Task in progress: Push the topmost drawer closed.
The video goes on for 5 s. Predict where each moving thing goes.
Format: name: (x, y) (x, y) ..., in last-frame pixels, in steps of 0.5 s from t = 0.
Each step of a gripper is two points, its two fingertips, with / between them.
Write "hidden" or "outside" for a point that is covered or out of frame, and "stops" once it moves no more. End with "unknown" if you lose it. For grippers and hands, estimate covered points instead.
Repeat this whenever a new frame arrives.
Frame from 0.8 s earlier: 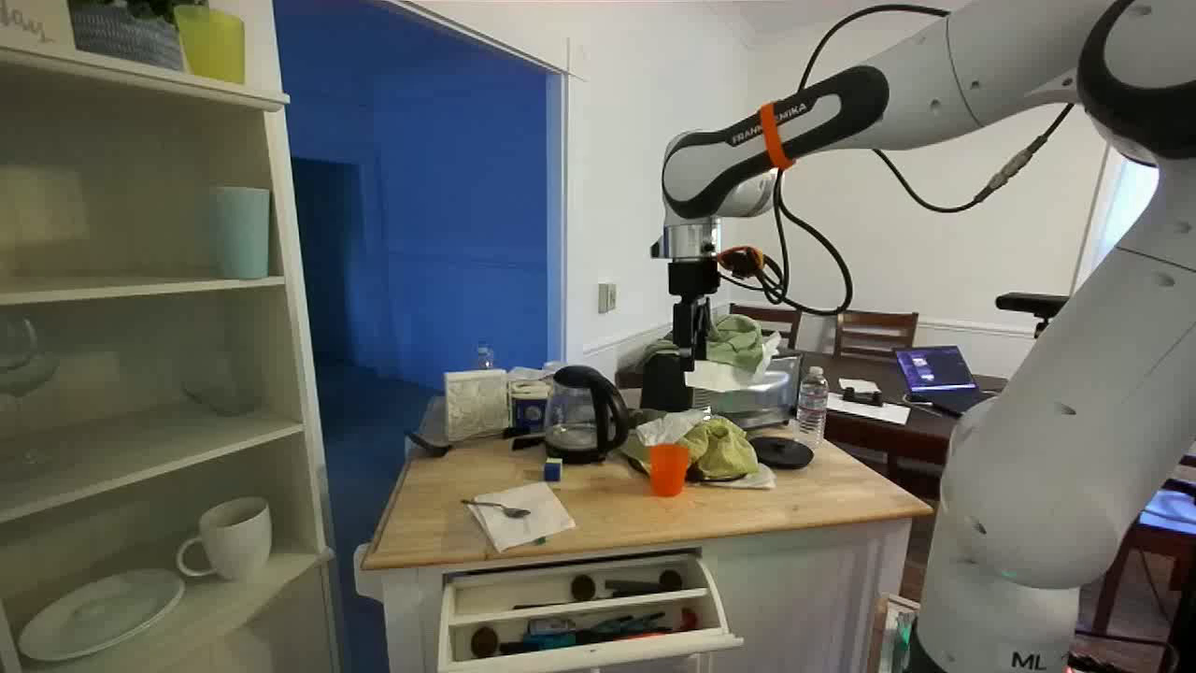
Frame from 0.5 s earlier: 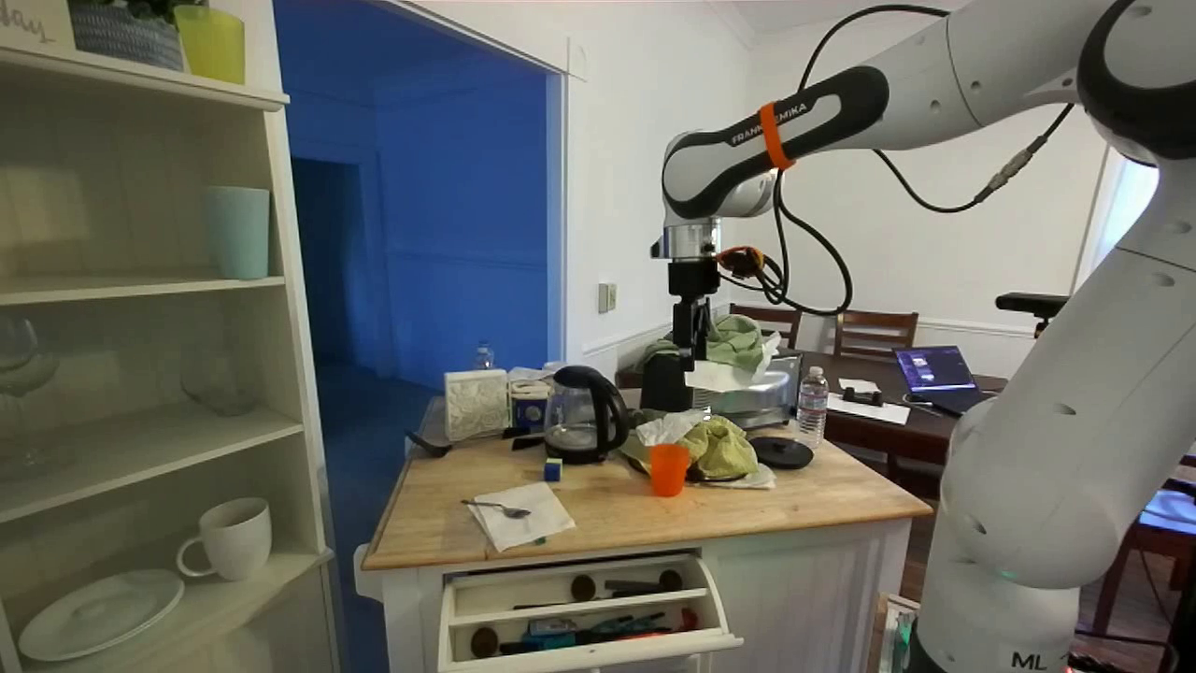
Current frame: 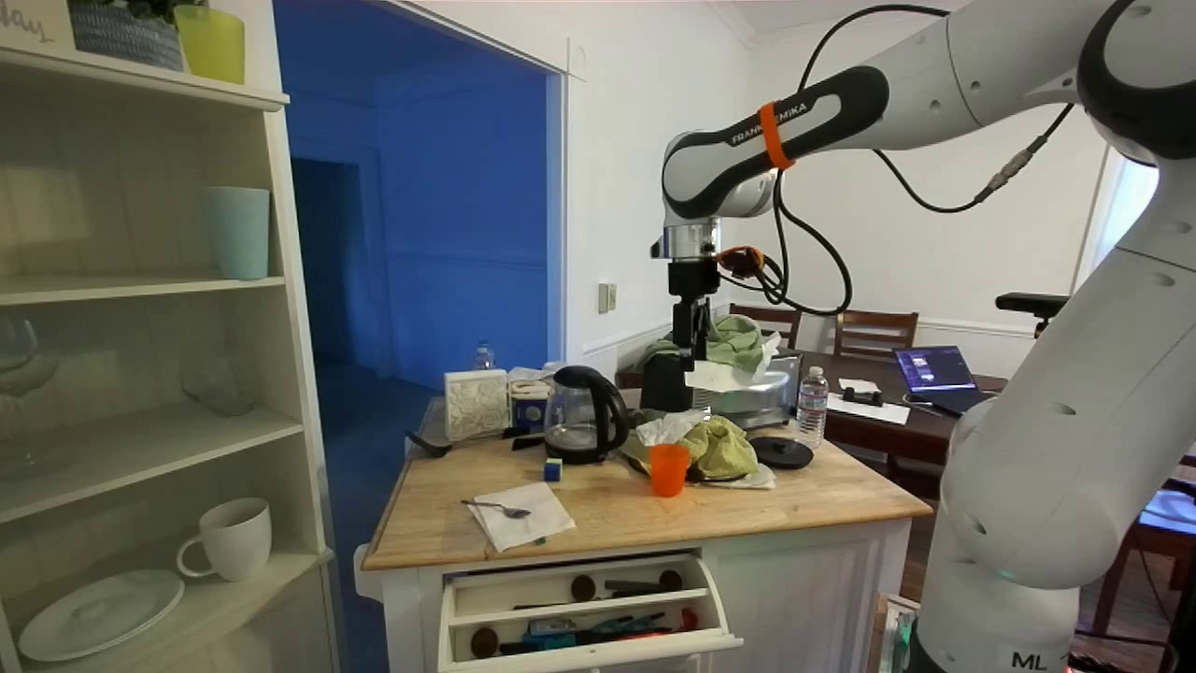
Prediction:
gripper: (701, 359)/(689, 370) (700, 382)/(680, 396) (695, 450)/(656, 463) (686, 522)/(633, 533) (675, 557)/(620, 570) (674, 555)/(619, 567) (669, 592)/(612, 604) (657, 648)/(599, 661) (643, 668)/outside outside outside

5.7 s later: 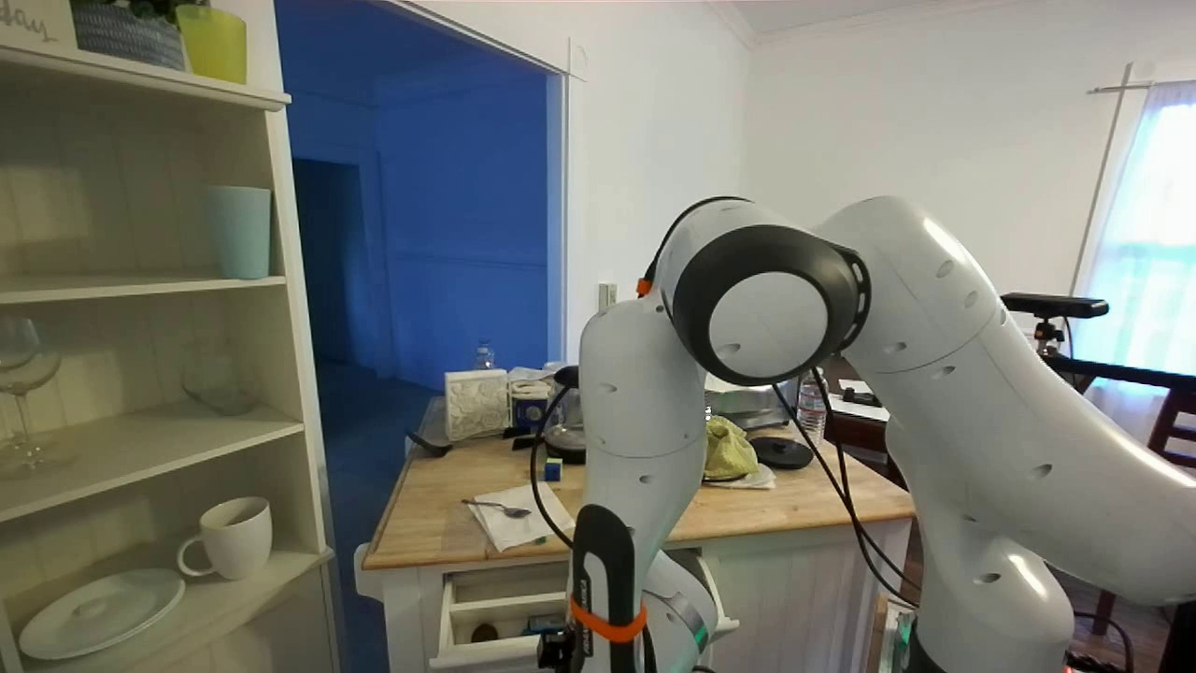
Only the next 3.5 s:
gripper: (612, 662)/(556, 670) (606, 626)/(553, 630) (589, 591)/(554, 591) (584, 592)/(575, 592) (604, 624)/(569, 627) (622, 627)/(564, 635) (642, 576)/(591, 591) (638, 565)/(588, 580)

